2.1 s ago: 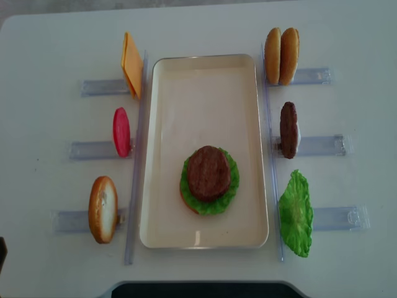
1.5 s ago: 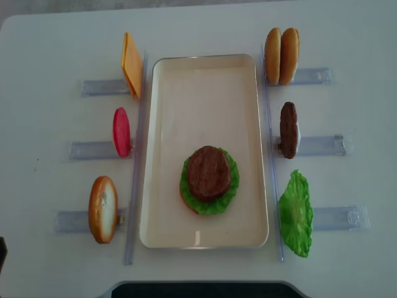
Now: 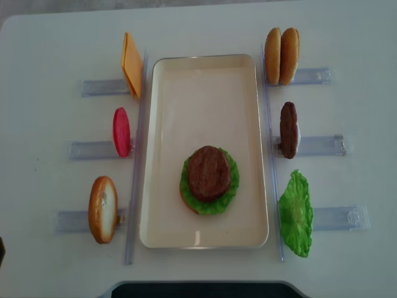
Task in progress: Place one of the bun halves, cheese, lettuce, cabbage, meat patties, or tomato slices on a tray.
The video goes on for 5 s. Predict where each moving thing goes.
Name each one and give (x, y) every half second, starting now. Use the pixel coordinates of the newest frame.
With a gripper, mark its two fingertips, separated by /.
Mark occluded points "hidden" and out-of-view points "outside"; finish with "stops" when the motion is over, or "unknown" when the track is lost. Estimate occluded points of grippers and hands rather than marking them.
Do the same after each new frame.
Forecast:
black robot gripper: outside outside outside (0, 96)/(18, 86) (11, 46)/(43, 39) (45, 30)/(74, 25) (81, 26)/(108, 22) (107, 32)/(133, 29) (118, 41)/(143, 38) (121, 51)/(145, 48) (126, 53)/(150, 48)

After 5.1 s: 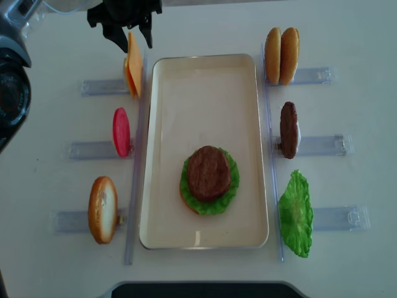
black robot gripper: (127, 53)/(151, 48) (130, 48)/(154, 43) (133, 43)/(156, 37) (130, 42)/(154, 36) (125, 42)/(150, 36) (121, 45)/(146, 40) (121, 47)/(145, 42) (124, 53)/(148, 48) (128, 57)/(152, 51) (128, 50)/(151, 43) (128, 50)/(152, 44)

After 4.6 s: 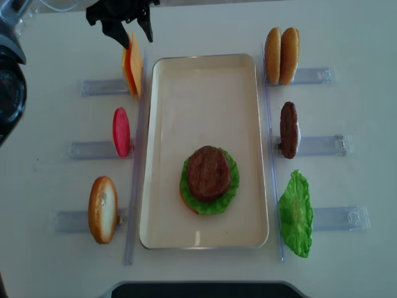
orange cheese slice: (136, 65) (136, 65) (136, 65) (136, 65) (138, 65) (140, 65) (137, 47) (128, 34) (112, 58) (82, 109) (81, 135)
black robot gripper: (128, 49)/(151, 42) (128, 50)/(152, 44) (128, 52)/(152, 46) (129, 56)/(152, 51) (133, 59)/(150, 56) (140, 57)/(145, 56) (134, 37)/(138, 36) (120, 23)/(125, 21) (102, 50)/(108, 48) (69, 103)/(75, 101) (68, 128)/(74, 126)

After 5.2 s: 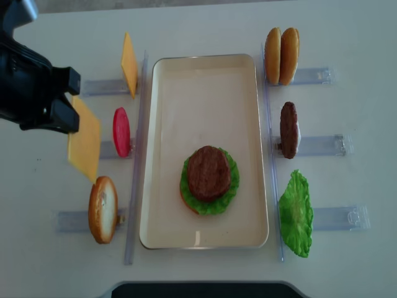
orange cheese slice: (84, 140) (165, 134) (177, 139) (187, 149) (194, 146) (195, 145) (205, 154) (211, 160) (211, 161) (209, 165) (206, 167)
black robot gripper: (72, 133)/(78, 130) (148, 124)/(154, 122) (162, 131)/(167, 127) (172, 143)/(177, 139) (178, 142)/(182, 137) (179, 142)/(184, 137) (189, 149)/(194, 145) (196, 154)/(201, 150) (195, 156)/(201, 152) (193, 161)/(201, 154) (188, 165)/(203, 153)

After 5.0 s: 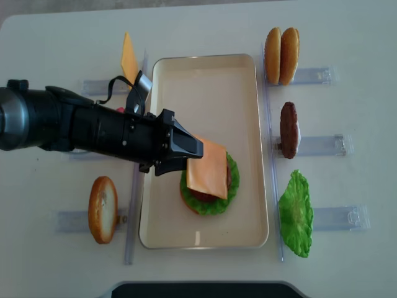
orange cheese slice: (207, 166) (204, 172) stops
black robot gripper: (189, 164)/(203, 152) (183, 172)/(200, 159) (169, 173)/(187, 161) (143, 97)/(165, 89) (105, 42)/(131, 40) (47, 35)/(76, 30) (11, 38)/(39, 31) outside outside outside outside

